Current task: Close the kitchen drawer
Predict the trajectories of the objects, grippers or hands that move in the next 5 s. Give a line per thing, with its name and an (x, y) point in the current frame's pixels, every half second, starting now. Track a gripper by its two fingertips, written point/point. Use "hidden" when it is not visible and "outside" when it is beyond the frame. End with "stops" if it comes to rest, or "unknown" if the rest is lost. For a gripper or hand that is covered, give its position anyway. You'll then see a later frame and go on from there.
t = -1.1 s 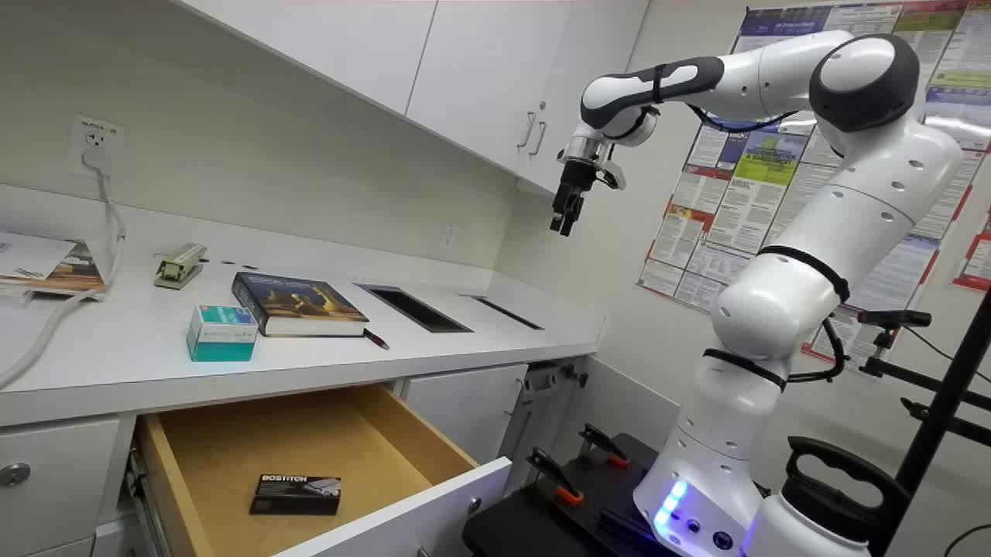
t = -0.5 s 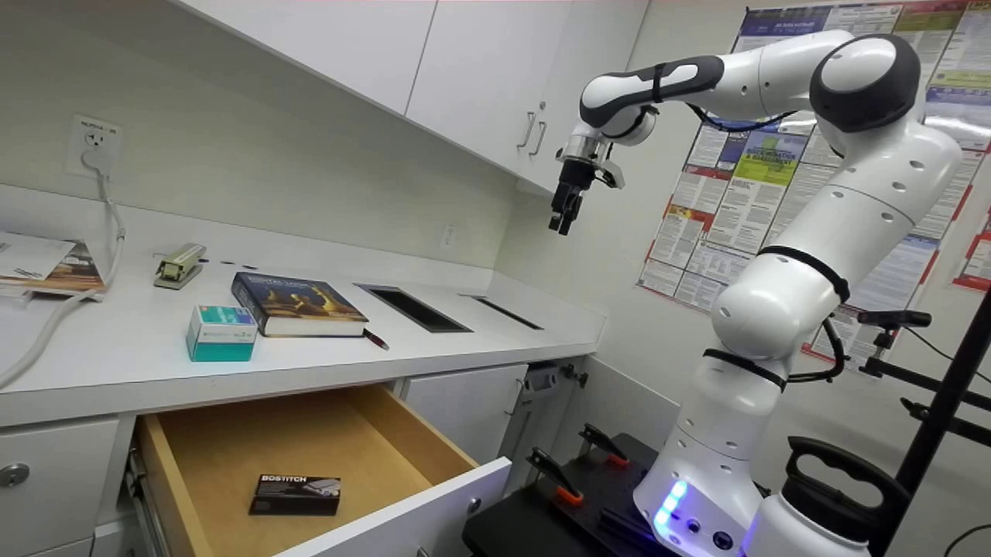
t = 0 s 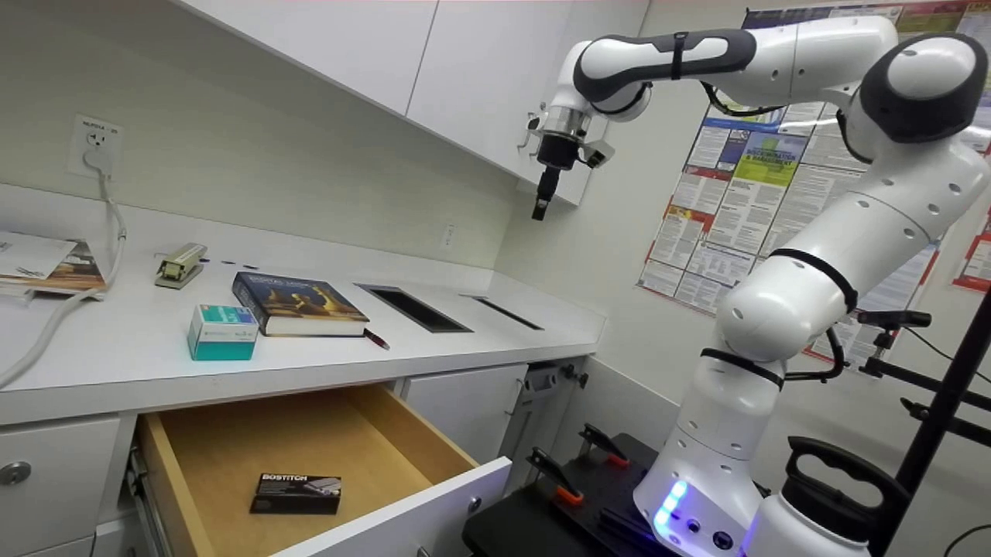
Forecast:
gripper: (535, 219)/(536, 219) (532, 231)/(552, 238) (531, 233)/(551, 240) (510, 237)/(558, 257) (464, 338)/(549, 386) (433, 423)/(532, 464) (441, 475)/(542, 507) outside outside outside outside

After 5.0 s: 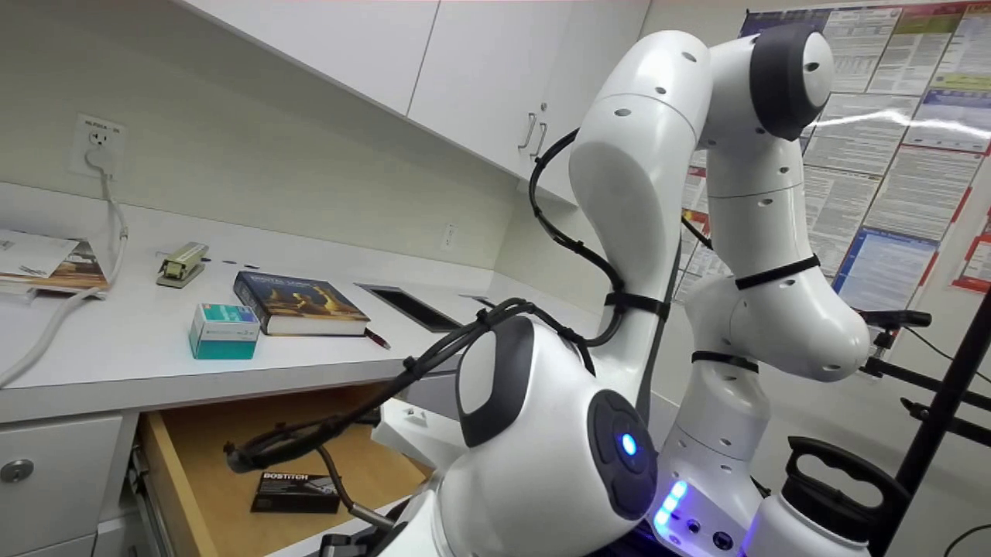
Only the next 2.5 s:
white-fronted wooden drawer: (316, 487) (291, 480) (271, 473) (253, 464) (242, 455) (238, 450)
black Bostitch staple box: (296, 492) (278, 465) (256, 432) hidden hidden hidden
gripper: outside (297, 542)/(298, 542) (264, 476)/(265, 476) (260, 430)/(261, 430) (268, 407)/(269, 407) (323, 368)/(324, 369)

